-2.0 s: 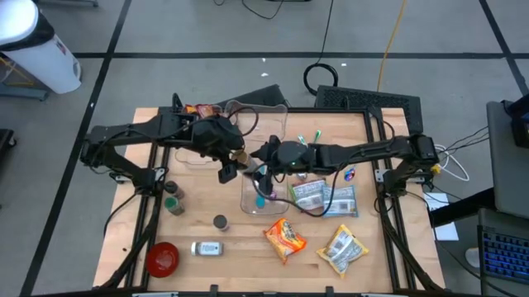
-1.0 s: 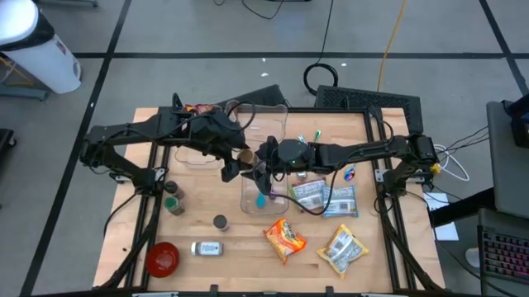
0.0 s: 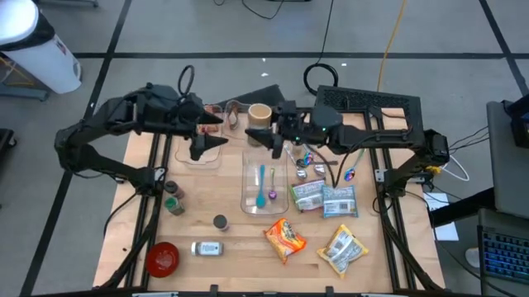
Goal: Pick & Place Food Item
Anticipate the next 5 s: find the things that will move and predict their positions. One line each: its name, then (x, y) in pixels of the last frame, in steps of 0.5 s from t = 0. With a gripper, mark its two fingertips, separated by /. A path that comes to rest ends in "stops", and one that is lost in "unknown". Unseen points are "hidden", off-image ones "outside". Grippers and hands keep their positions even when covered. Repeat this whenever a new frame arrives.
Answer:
spice jar with tan lid: (259, 125) (259, 126) (258, 126) (255, 127) (253, 138) (252, 145) (254, 145) (256, 141) (259, 131) (262, 108) (265, 108)
robot's left gripper: (226, 122)/(231, 141) (254, 128)/(258, 148) (264, 133)/(267, 149) (261, 134)/(264, 149) (247, 144)/(249, 159) (243, 155)/(244, 169) (241, 157)/(241, 171) (237, 154)/(238, 172) (211, 125)/(213, 143) (201, 114)/(206, 133) (208, 117)/(213, 136)
robot's right gripper: (246, 129)/(248, 118) (245, 134)/(247, 121) (246, 134)/(247, 122) (245, 136)/(247, 122) (247, 149)/(246, 135) (250, 155)/(248, 142) (251, 157)/(249, 144) (252, 155)/(249, 143) (258, 135)/(260, 123) (256, 114)/(261, 103) (258, 116)/(262, 104)

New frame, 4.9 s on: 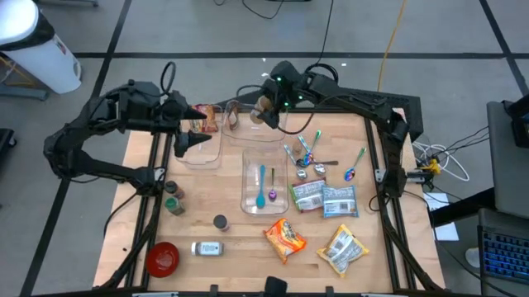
spice jar with tan lid: (264, 107) (273, 110) (276, 116) (275, 124) (274, 129) stops
robot's left gripper: (208, 117)/(212, 136) (207, 112)/(213, 131) (207, 111)/(213, 130) (207, 111)/(213, 129) (206, 111)/(213, 129) (208, 112)/(214, 130) (217, 114)/(223, 132) stops
robot's right gripper: (258, 117)/(263, 105) (270, 115)/(275, 104) (270, 128)/(273, 115) (271, 136)/(274, 124) (270, 139)/(274, 127) (270, 137)/(276, 127) (271, 136)/(277, 126) (270, 137)/(277, 125) (271, 137)/(277, 126) (270, 138)/(278, 125) (269, 134)/(277, 121)

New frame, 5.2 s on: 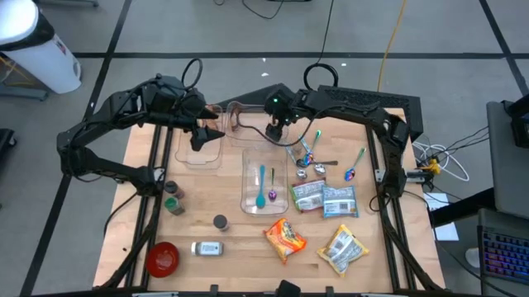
robot's left gripper: (219, 117)/(225, 134) (207, 126)/(213, 143) (210, 148)/(212, 160) (236, 156)/(235, 168) (251, 142)/(250, 153) (244, 120)/(246, 127) (243, 118)/(245, 124) (242, 114)/(244, 121) (242, 115)/(243, 121) (243, 118)/(243, 124) (243, 119)/(243, 125)
robot's right gripper: (268, 129)/(276, 115) (263, 131)/(271, 115) (268, 153)/(274, 135) (290, 159)/(298, 145) (298, 154)/(307, 139) (309, 153)/(316, 139) (326, 166)/(328, 150) (322, 167)/(323, 151) (315, 154)/(315, 139) (312, 153)/(309, 139) (315, 155)/(312, 145)

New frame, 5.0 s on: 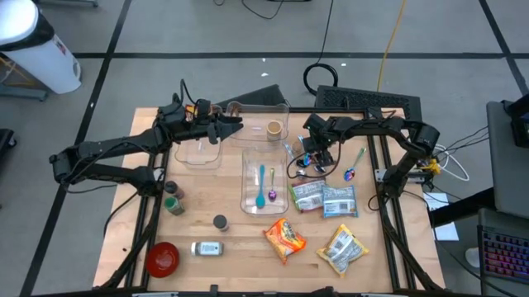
large iridescent spoon: (312, 149) (312, 150) (314, 144) (315, 126) (299, 116) (283, 127) (277, 135) (277, 137) (279, 138) (278, 141) (277, 143)
robot's left gripper: (243, 119)/(243, 125) (243, 120)/(244, 126) (244, 121)/(244, 127) (244, 114)/(243, 122) (260, 104)/(263, 118) (273, 109)/(276, 123) (273, 110)/(276, 124) (269, 112)/(269, 114) (266, 121)/(268, 109) (279, 127)/(283, 113) (285, 125)/(288, 113)
robot's right gripper: (315, 155)/(312, 145) (315, 154)/(314, 149) (318, 146)/(318, 146) (314, 122)/(314, 122) (294, 109)/(294, 109) (277, 123)/(277, 123) (271, 135)/(271, 135) (278, 133)/(278, 133) (276, 136)/(276, 136) (273, 140)/(273, 140) (272, 142)/(272, 142)

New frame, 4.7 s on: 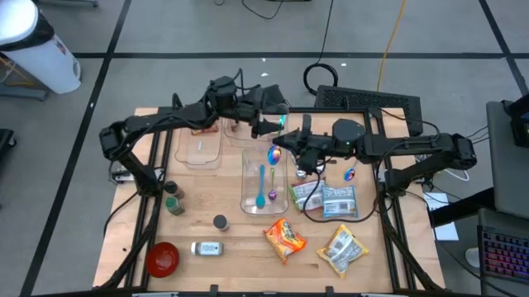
large iridescent spoon: (277, 143) (277, 142) (276, 142) (276, 141) (276, 140) (277, 146) (275, 166) (271, 179) (270, 180) (264, 176) (259, 177)
robot's left gripper: (284, 128)/(287, 113) (286, 123)/(287, 114) (286, 121)/(287, 118) (286, 119)/(286, 119) (286, 116)/(286, 116) (287, 124)/(287, 124) (282, 144)/(282, 144) (277, 159)/(277, 159) (276, 160)/(276, 160) (263, 154)/(263, 154) (262, 157)/(263, 156)
robot's right gripper: (273, 141)/(273, 141) (272, 140)/(272, 140) (273, 139)/(273, 139) (273, 141)/(273, 139) (277, 131)/(278, 123) (292, 125)/(295, 114) (308, 129)/(312, 119) (307, 134)/(311, 124) (306, 135)/(311, 124) (306, 135)/(311, 124) (314, 126)/(320, 116)

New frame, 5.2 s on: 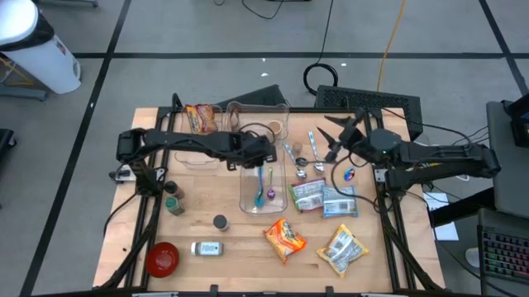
large iridescent spoon: (260, 180) (266, 186) stops
robot's left gripper: (262, 162)/(262, 162) (265, 170)/(265, 170) (264, 171)/(265, 171) (261, 172)/(262, 172) (261, 169)/(262, 169) (263, 168)/(265, 168) (267, 166)/(270, 166) (263, 147)/(265, 148) (242, 156)/(244, 158) (220, 182)/(222, 184) (197, 194)/(200, 200)
robot's right gripper: (317, 128)/(324, 118) (316, 147)/(320, 136) (317, 156)/(320, 145) (317, 158)/(320, 147) (316, 168)/(318, 157) (316, 167)/(318, 156) (316, 167)/(318, 156) (319, 164)/(321, 153) (319, 158)/(322, 147) (316, 138)/(321, 130) (316, 135)/(321, 127)

